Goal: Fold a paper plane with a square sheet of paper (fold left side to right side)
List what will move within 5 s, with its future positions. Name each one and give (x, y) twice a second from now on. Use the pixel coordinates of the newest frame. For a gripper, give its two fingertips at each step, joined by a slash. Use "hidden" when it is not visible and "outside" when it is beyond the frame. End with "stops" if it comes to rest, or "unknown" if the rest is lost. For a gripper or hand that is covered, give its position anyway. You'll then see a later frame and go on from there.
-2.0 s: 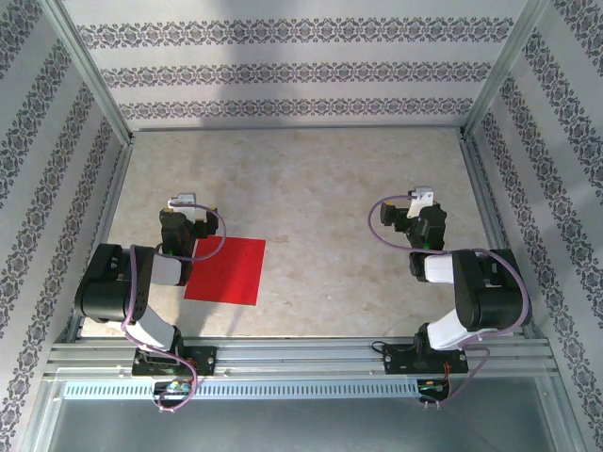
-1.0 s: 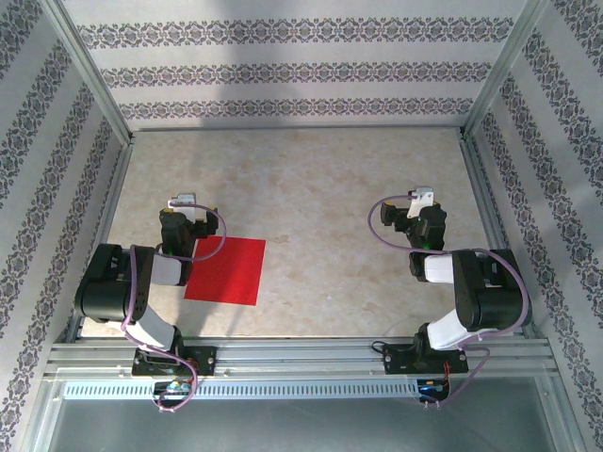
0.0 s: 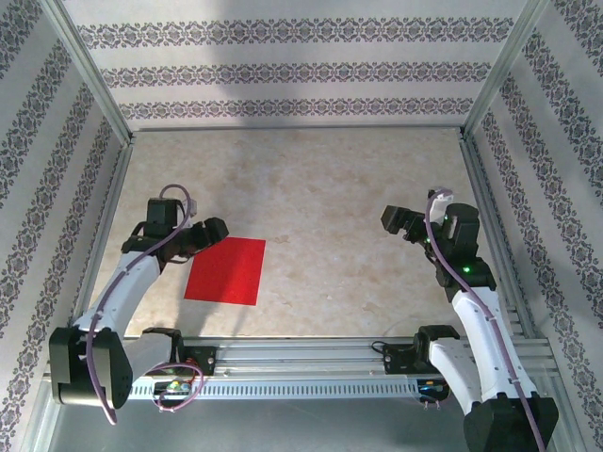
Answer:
red square paper sheet: (225, 270) (225, 270) (227, 270) (245, 265) (274, 253) (295, 240) (300, 235) stops
robot's left gripper: (207, 241)/(226, 231) (229, 265)/(242, 259) (231, 270)/(241, 265) (248, 267)/(257, 261) (277, 255)/(285, 250) (300, 240)/(306, 235) (303, 232)/(311, 226) (279, 224)/(287, 220) (275, 243)/(281, 240) (274, 248)/(279, 245) (275, 248)/(280, 245)
robot's right gripper: (387, 208)/(415, 215) (382, 214)/(407, 222) (380, 212)/(406, 220) (379, 212)/(406, 221) (381, 213)/(408, 222) (382, 216)/(409, 225) (377, 217)/(404, 227) (335, 212)/(366, 214) (310, 215)/(339, 211) (304, 217)/(331, 212) (303, 220)/(328, 215)

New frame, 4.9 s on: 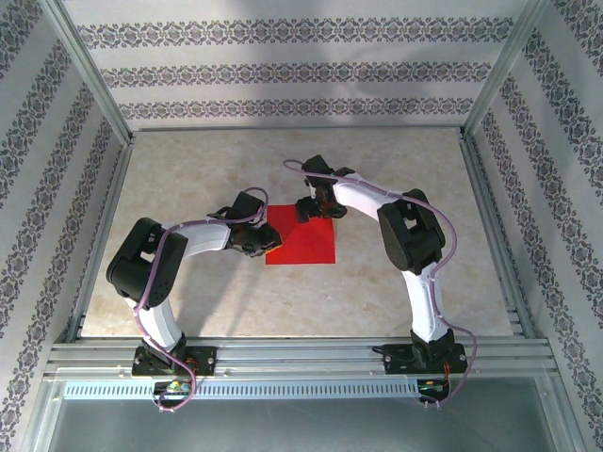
red square paper sheet: (301, 234) (296, 232) (304, 224) (312, 214) (322, 194) (303, 201) (297, 204) (299, 217) (294, 243) (291, 250) (292, 249)
robot's left gripper: (275, 248)/(280, 245) (276, 247)/(281, 245) (273, 246)/(284, 241) (239, 210)/(258, 199) (255, 191)/(268, 193) (273, 185)/(276, 195) (278, 192)/(278, 192) (279, 204)/(279, 204) (273, 238)/(273, 238) (270, 241)/(270, 241) (274, 238)/(281, 235)
robot's right gripper: (304, 219)/(330, 214) (293, 232)/(312, 229) (295, 231)/(304, 231) (310, 213)/(317, 214) (317, 196)/(320, 195) (304, 205)/(304, 203) (301, 204)/(302, 202) (319, 202)/(329, 202) (323, 229)/(330, 232) (320, 250)/(320, 250) (320, 250)/(320, 250)

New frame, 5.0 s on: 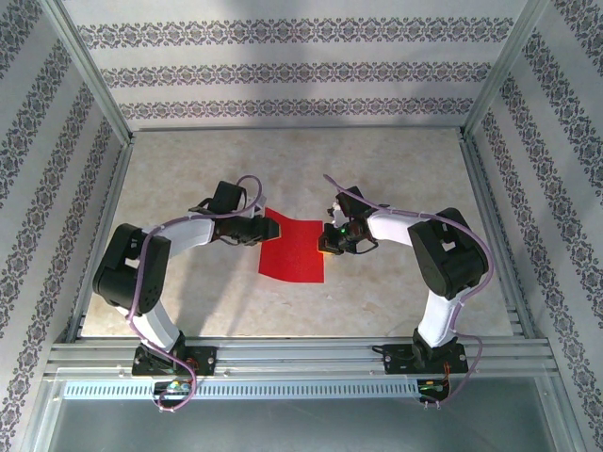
red square paper sheet: (292, 249) (301, 248) stops
robot's left gripper: (273, 238)/(281, 235) (289, 234)/(302, 231) (299, 237)/(306, 235) (301, 235)/(302, 235) (301, 235)/(301, 234) (301, 235)/(301, 235) (288, 224)/(299, 223) (283, 242)/(298, 239) (287, 248)/(300, 246) stops
robot's right gripper: (320, 250)/(320, 250) (320, 250)/(320, 250) (318, 249)/(318, 249) (321, 241)/(324, 243) (316, 236)/(326, 243) (308, 240)/(310, 241) (313, 245)/(313, 245) (315, 246)/(315, 246) (314, 247)/(314, 247) (315, 244)/(320, 247) (338, 230)/(347, 234)

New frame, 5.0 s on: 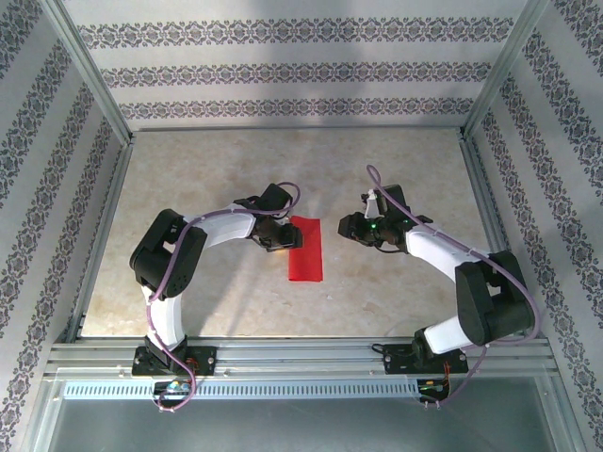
robot's left gripper: (286, 249)/(299, 247) (286, 249)/(300, 247) (286, 249)/(300, 247) (286, 249)/(300, 248) (286, 249)/(300, 248) (286, 249)/(300, 248) (286, 249)/(301, 247) (280, 235)/(293, 235) (300, 248)/(301, 248) (294, 254)/(295, 254) (281, 253)/(281, 253)
robot's right gripper: (339, 230)/(347, 234) (341, 233)/(350, 237) (341, 233)/(350, 237) (340, 235)/(348, 238) (329, 244)/(329, 244) (312, 253)/(313, 253) stops

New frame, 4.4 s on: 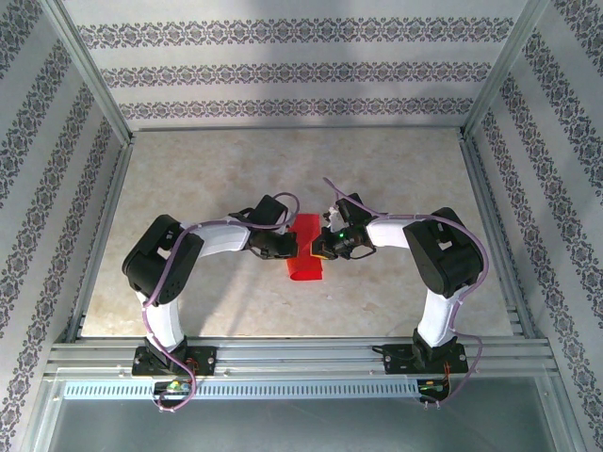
robot's left gripper: (295, 255)/(295, 255) (287, 254)/(288, 254) (276, 247)/(276, 246) (295, 252)/(295, 252) (294, 255)/(294, 255) (294, 255)/(295, 255) (295, 255)/(295, 255) (294, 256)/(295, 256) (285, 268)/(286, 268) (289, 254)/(290, 254) (298, 260)/(299, 260)
robot's right gripper: (312, 255)/(312, 255) (312, 255)/(313, 255) (312, 255)/(313, 255) (312, 254)/(312, 255) (312, 255)/(312, 255) (309, 253)/(310, 253) (299, 238)/(299, 238) (301, 242)/(301, 242) stops

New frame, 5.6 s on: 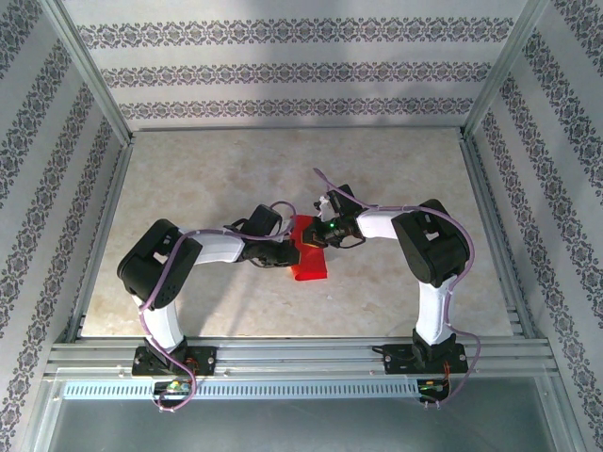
robot's left gripper: (299, 263)/(299, 263) (295, 274)/(295, 274) (302, 257)/(303, 257) (301, 273)/(301, 273) (298, 279)/(299, 279) (289, 287)/(290, 287) (295, 255)/(296, 255) (299, 259)/(300, 259) stops
robot's right gripper: (303, 242)/(303, 242) (303, 243)/(303, 243) (303, 243)/(303, 243) (303, 243)/(303, 243) (303, 244)/(303, 244) (303, 244)/(303, 244) (302, 244)/(303, 244) (302, 245)/(302, 245) (304, 240)/(306, 240) (306, 260)/(306, 260) (306, 268)/(306, 268)

